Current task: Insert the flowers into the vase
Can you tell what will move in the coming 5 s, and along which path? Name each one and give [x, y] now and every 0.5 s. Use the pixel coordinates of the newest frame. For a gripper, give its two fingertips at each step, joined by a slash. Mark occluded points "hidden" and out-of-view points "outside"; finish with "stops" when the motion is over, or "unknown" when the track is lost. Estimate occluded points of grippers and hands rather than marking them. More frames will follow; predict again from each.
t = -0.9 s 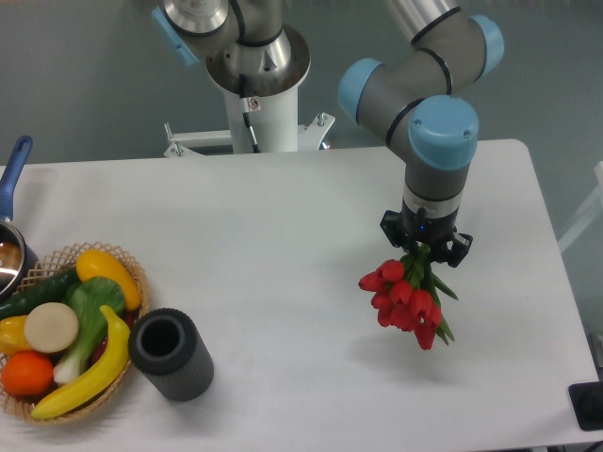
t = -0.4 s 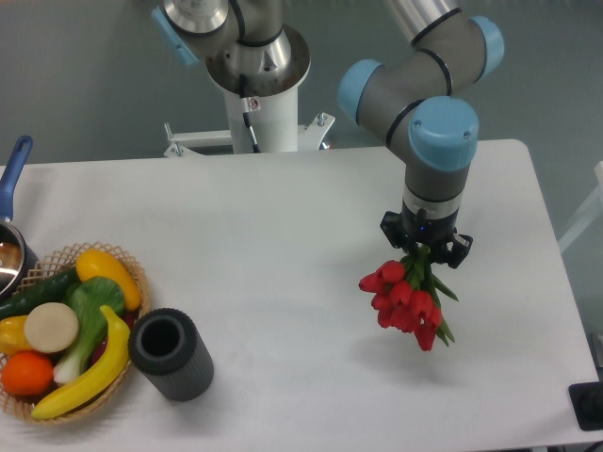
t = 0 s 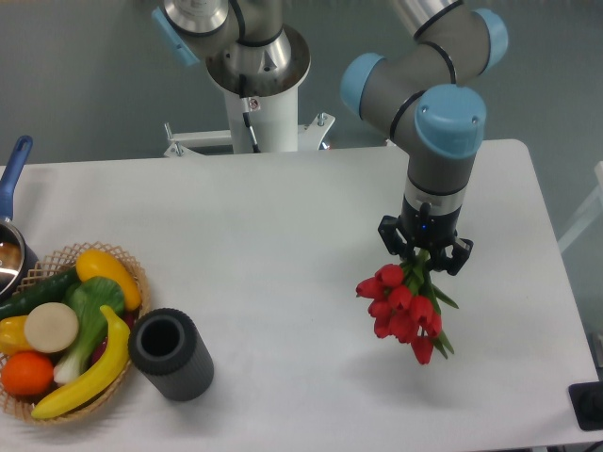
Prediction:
red tulip bouquet: [405, 303] [381, 335] [317, 345] [244, 318] [184, 264] [122, 254] [101, 268] [106, 290] [114, 306] [126, 317] [131, 326]
gripper: [415, 270]/[414, 270] [387, 309]/[385, 308] [320, 330]/[315, 327] [259, 330]/[247, 320] [191, 288]/[180, 274] [135, 285]/[126, 271] [119, 301]/[111, 285] [118, 316]/[110, 299] [128, 324]/[120, 306] [142, 331]/[134, 314] [160, 350]/[148, 327]

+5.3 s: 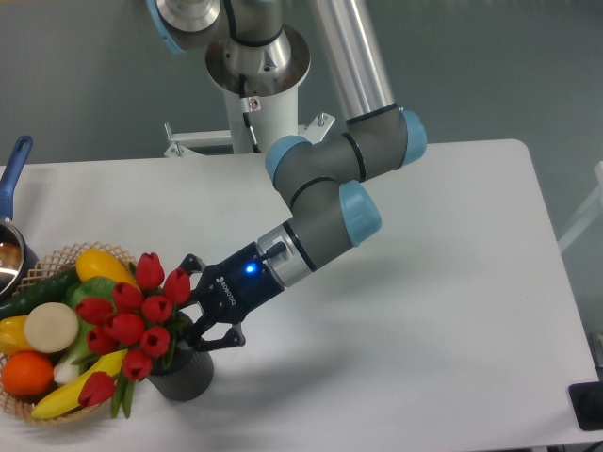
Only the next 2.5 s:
gripper: [163, 350]/[150, 325] [175, 353]/[157, 318] [212, 340]/[177, 287] [271, 324]/[229, 276] [380, 330]/[329, 296] [435, 293]/[383, 273]

